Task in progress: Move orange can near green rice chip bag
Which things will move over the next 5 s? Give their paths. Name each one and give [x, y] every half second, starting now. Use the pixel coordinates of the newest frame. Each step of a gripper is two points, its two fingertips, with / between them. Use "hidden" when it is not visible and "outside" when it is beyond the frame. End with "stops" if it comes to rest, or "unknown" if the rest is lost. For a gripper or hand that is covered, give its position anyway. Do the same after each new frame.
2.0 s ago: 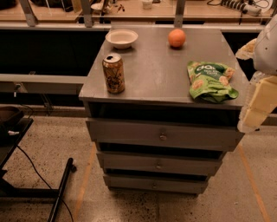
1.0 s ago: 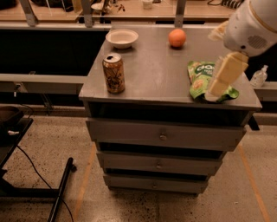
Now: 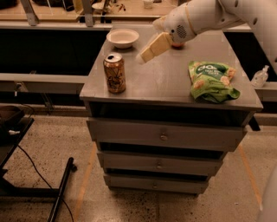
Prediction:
orange can: [114, 73] [114, 73] [114, 73] [114, 73] [118, 71] [133, 65] [163, 55] [173, 58] [171, 59] [175, 62] [160, 63]
robot gripper: [139, 60]/[154, 24] [119, 69]/[134, 33] [105, 78]/[118, 43] [100, 76]/[108, 52] [103, 71]/[109, 53] [118, 62]/[123, 48] [150, 51]/[154, 37] [161, 53]/[166, 40] [159, 54]/[163, 41] [163, 54]/[171, 39] [163, 60]/[177, 34]

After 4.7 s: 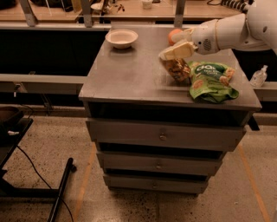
orange can: [175, 65] [152, 61] [145, 60] [145, 60] [144, 60] [139, 67] [134, 72] [136, 68] [150, 53] [161, 41] [163, 53]
robot gripper: [161, 56]/[172, 38] [164, 62]/[180, 32] [160, 66]/[175, 29] [150, 72]/[161, 32] [143, 79]/[151, 40] [140, 83]/[145, 53] [141, 82]/[145, 60] [145, 78]/[149, 57] [159, 66]/[164, 45] [169, 56]/[175, 37] [172, 66]/[177, 46]

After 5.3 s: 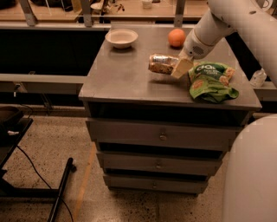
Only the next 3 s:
robot gripper: [175, 76]/[180, 55] [174, 78]/[179, 57] [173, 79]/[179, 57] [174, 81]/[180, 55] [176, 86]/[186, 50] [191, 81]/[204, 41] [211, 74]/[226, 33]

